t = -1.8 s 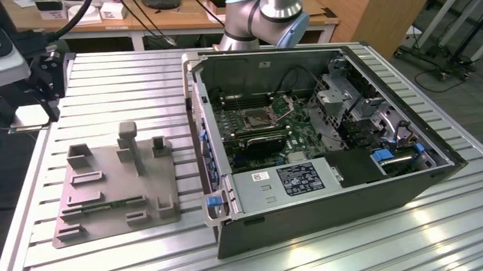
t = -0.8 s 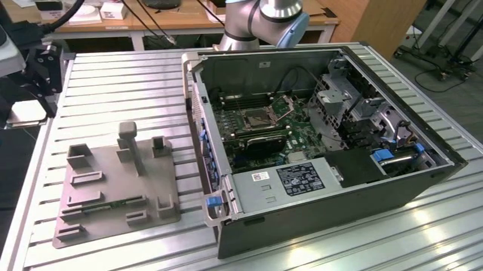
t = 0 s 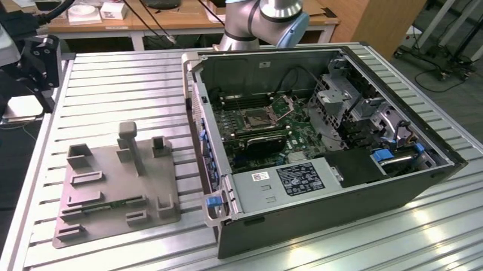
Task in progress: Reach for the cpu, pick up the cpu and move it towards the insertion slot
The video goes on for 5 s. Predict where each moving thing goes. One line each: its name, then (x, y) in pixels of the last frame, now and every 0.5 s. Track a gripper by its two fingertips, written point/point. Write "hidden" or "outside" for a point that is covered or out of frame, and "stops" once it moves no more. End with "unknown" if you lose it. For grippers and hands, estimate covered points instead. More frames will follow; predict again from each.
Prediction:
silver square CPU chip: (23, 110) (21, 107) (20, 104) (19, 102) (21, 102) (22, 102) (24, 102) (26, 102) (29, 102) stops
gripper: (51, 106)/(11, 109) (49, 103)/(9, 106) (47, 100)/(6, 103) (46, 99)/(6, 102) (47, 98)/(6, 102) (50, 98)/(9, 101) (52, 98)/(12, 101) (55, 98)/(15, 101) (56, 98)/(16, 101) stops

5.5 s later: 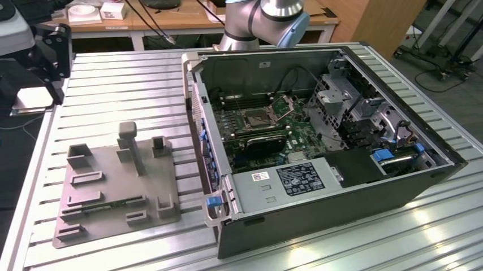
silver square CPU chip: (34, 101) (36, 100) (39, 100) (41, 100) (43, 100) (45, 99) (48, 99) (51, 99) (54, 99) stops
gripper: (61, 97)/(21, 101) (63, 97)/(23, 100) (65, 97)/(26, 100) (67, 97)/(28, 100) (69, 97)/(30, 100) (72, 97)/(33, 100) (74, 96)/(36, 99) (77, 96)/(39, 99) (80, 96)/(41, 99) stops

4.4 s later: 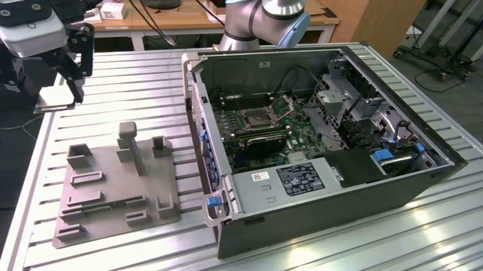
silver square CPU chip: (56, 99) (57, 99) (59, 99) (60, 98) (62, 98) (63, 98) (64, 98) (65, 98) (66, 98) (71, 97) (76, 96)
gripper: (81, 96)/(43, 99) (83, 96)/(45, 99) (84, 96)/(46, 99) (86, 95)/(48, 99) (87, 95)/(49, 98) (88, 95)/(50, 98) (89, 95)/(51, 98) (90, 95)/(52, 98) (91, 95)/(53, 98) (93, 95)/(56, 98) (100, 94)/(64, 97)

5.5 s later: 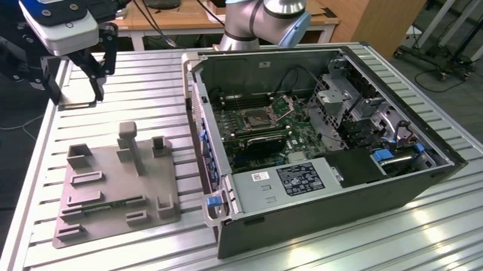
silver square CPU chip: (78, 96) (79, 96) (81, 96) (82, 96) (83, 96) (84, 96) (85, 96) (87, 96) (90, 95) stops
gripper: (102, 94)/(65, 97) (103, 94)/(67, 97) (105, 94)/(68, 97) (106, 94)/(69, 97) (107, 94)/(70, 97) (108, 94)/(71, 97) (109, 94)/(73, 97) (111, 94)/(75, 96) (114, 93)/(78, 96) (116, 93)/(81, 96) (117, 93)/(82, 96)

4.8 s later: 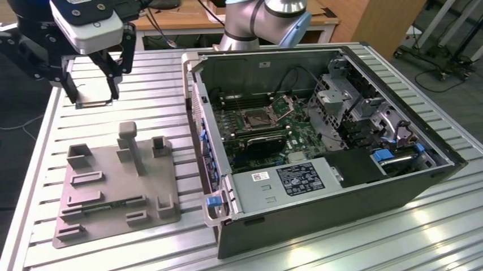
silver square CPU chip: (94, 95) (95, 95) (96, 95) (99, 94) (104, 93) (109, 93) (112, 93) (115, 92) (118, 92) (121, 92) (125, 92)
gripper: (117, 93)/(82, 96) (118, 93)/(83, 96) (120, 93)/(84, 96) (121, 93)/(86, 96) (129, 92)/(95, 95) (131, 92)/(97, 95) (136, 92)/(101, 94) (140, 92)/(106, 94) (143, 91)/(109, 94) (144, 91)/(111, 94) (147, 91)/(114, 94)

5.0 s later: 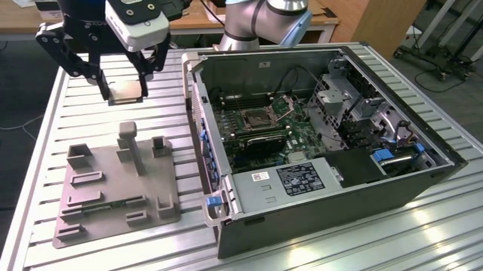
silver square CPU chip: (125, 92) (128, 92) (131, 91) (134, 91) (137, 91) (141, 91) (145, 90) (149, 90) (152, 90) (155, 89) (158, 89)
gripper: (147, 91)/(114, 94) (150, 91)/(117, 93) (152, 91)/(119, 93) (156, 90)/(123, 93) (159, 90)/(126, 93) (162, 90)/(130, 92) (166, 89)/(134, 92) (169, 89)/(137, 92) (172, 89)/(141, 92) (176, 89)/(144, 91) (179, 88)/(148, 91)

